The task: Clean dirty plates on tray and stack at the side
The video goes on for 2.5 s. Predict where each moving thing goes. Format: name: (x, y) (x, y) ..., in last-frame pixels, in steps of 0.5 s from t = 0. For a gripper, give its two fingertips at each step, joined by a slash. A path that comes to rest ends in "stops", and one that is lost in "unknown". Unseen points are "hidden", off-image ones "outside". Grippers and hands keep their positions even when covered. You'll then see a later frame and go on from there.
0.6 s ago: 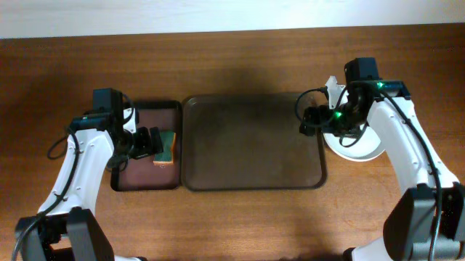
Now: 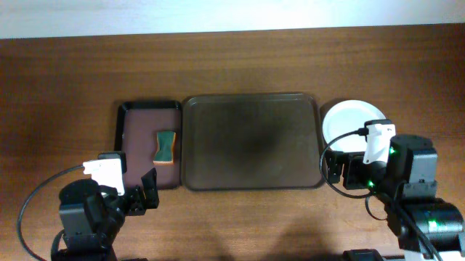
robot's left gripper: (114, 174)/(155, 172) (114, 174)/(155, 171) (114, 174)/(155, 172) (117, 175)/(157, 175) (123, 166)/(161, 167) (123, 165)/(161, 167)

